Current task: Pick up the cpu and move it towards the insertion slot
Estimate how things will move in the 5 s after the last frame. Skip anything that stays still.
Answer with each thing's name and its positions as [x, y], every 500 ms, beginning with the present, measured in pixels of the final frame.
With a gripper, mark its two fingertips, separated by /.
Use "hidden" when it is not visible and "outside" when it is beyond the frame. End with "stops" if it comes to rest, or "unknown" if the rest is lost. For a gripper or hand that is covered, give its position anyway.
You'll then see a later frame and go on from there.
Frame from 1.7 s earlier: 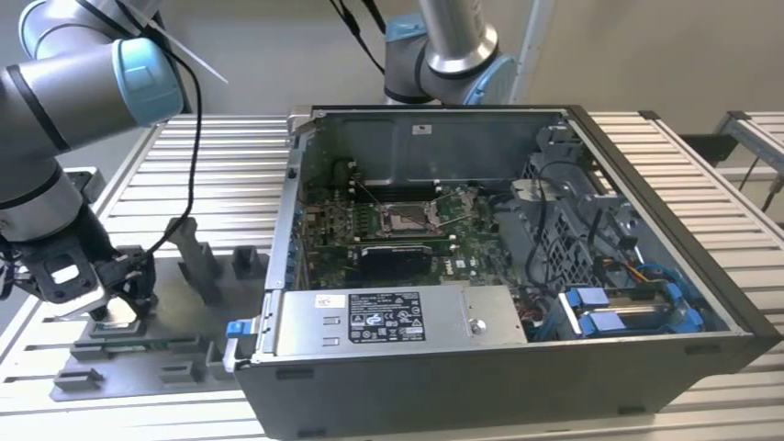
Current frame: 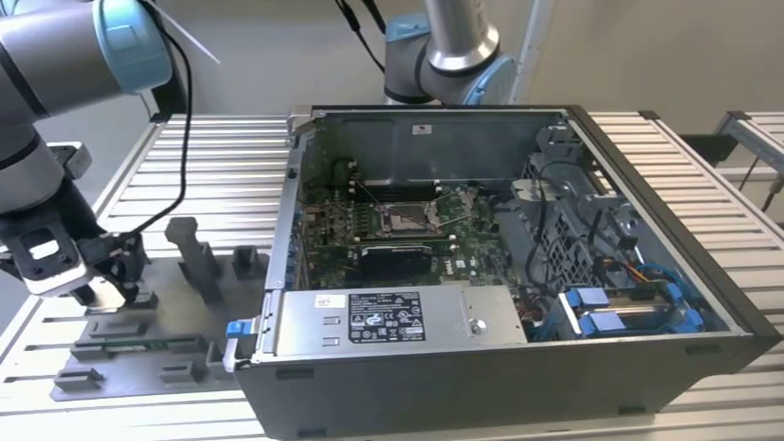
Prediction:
square silver CPU: [105, 295] [99, 289] [94, 282] [89, 276] [85, 271] [79, 265] [74, 260] [69, 253] [64, 246] [59, 239] [53, 232]
gripper: [100, 294]/[100, 294] [96, 287]/[96, 287] [91, 280]/[91, 280] [87, 274]/[87, 274] [83, 268]/[83, 268] [78, 262]/[78, 262] [74, 256]/[74, 256] [70, 249]/[70, 249] [65, 241]/[65, 241] [60, 234]/[60, 234] [55, 227]/[55, 227]

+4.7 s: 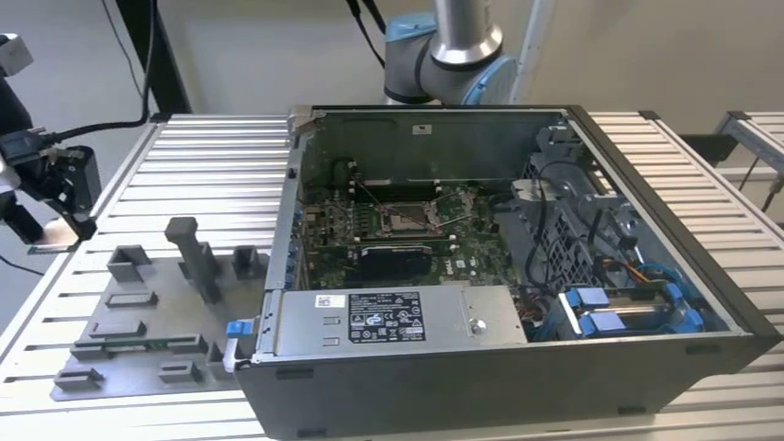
square silver CPU: [56, 236] [51, 229] [45, 223] [39, 215] [32, 206] [27, 200] [25, 197] [25, 196] [29, 195] [33, 195] [37, 194]
gripper: [58, 231]/[58, 231] [54, 225]/[54, 225] [49, 218]/[49, 218] [44, 210]/[44, 210] [37, 201]/[37, 201] [34, 195]/[34, 195] [31, 191]/[31, 191] [31, 191]/[31, 191] [31, 190]/[31, 190] [38, 190]/[38, 190] [46, 189]/[46, 189]

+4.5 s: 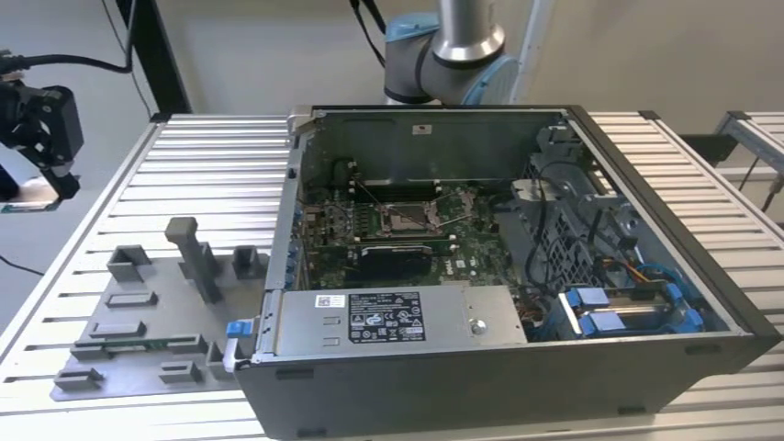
square silver CPU: [33, 195] [37, 194] [39, 194] [39, 192] [40, 192] [43, 191] [49, 191] [57, 190] [65, 189] [72, 188] [83, 187]
gripper: [38, 190]/[38, 190] [46, 189]/[46, 189] [47, 189]/[47, 189] [46, 188]/[46, 188] [46, 188]/[46, 188] [48, 187]/[48, 187] [59, 187]/[59, 187] [70, 186]/[70, 186] [71, 186]/[71, 186] [73, 185]/[73, 185] [87, 184]/[87, 184]

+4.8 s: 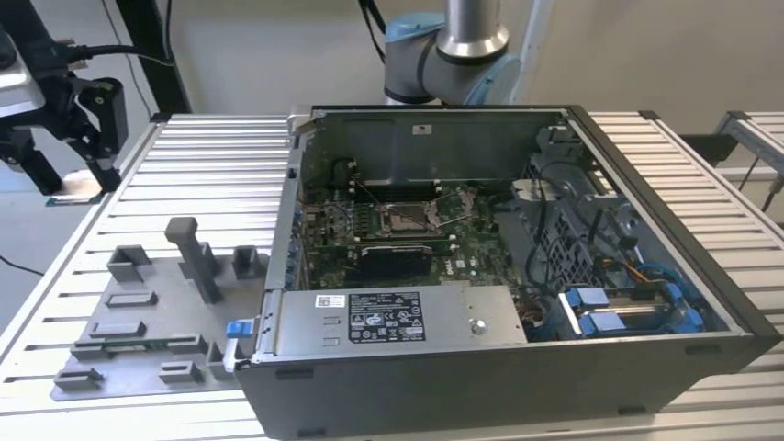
square silver CPU: [77, 187] [91, 187] [106, 186] [120, 185] [135, 183] [147, 182] [158, 181] [175, 181] [188, 179] [203, 178] [219, 178]
gripper: [82, 184]/[82, 184] [95, 184]/[95, 184] [109, 184]/[109, 184] [123, 183]/[123, 183] [137, 183]/[137, 183] [150, 182]/[150, 182] [164, 182]/[164, 182] [177, 181]/[177, 181] [191, 181]/[191, 181] [205, 180]/[205, 180] [220, 180]/[220, 180]

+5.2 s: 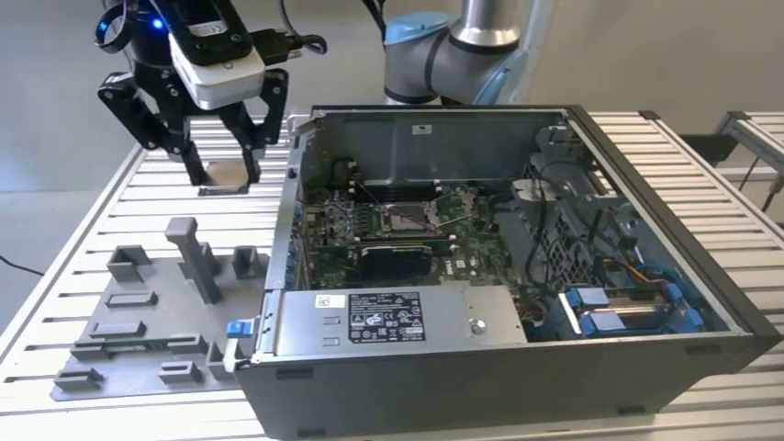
square silver CPU: [225, 178] [243, 177] [260, 175] [277, 174] [294, 173] [311, 172] [327, 172] [343, 170] [358, 170] [371, 169] [387, 169]
gripper: [226, 180]/[226, 180] [244, 179]/[244, 179] [261, 179]/[261, 179] [277, 178]/[277, 178] [293, 178]/[293, 178] [310, 177]/[310, 177] [326, 177]/[326, 177] [341, 176]/[341, 176] [355, 176]/[355, 176] [368, 176]/[368, 176] [380, 176]/[380, 176]

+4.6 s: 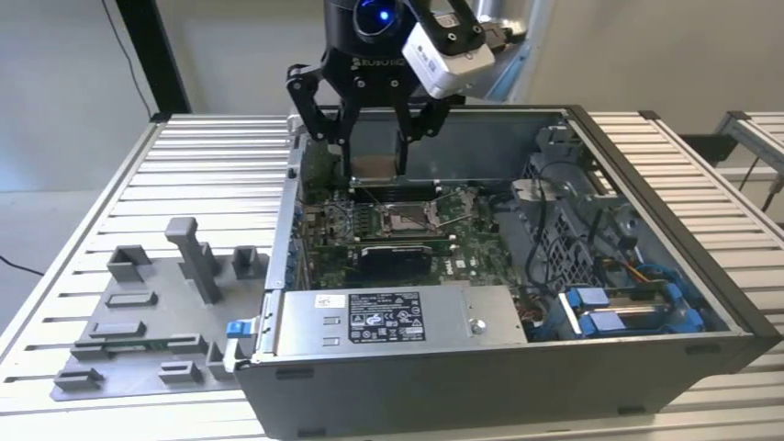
square silver CPU: [374, 169] [390, 168] [406, 168] [423, 167] [439, 167] [452, 167] [458, 167] stops
gripper: [371, 176]/[371, 176] [383, 176]/[383, 176] [398, 176]/[398, 176] [415, 176]/[415, 176] [432, 176]/[432, 176] [447, 176]/[447, 176] [455, 176]/[455, 176] stops

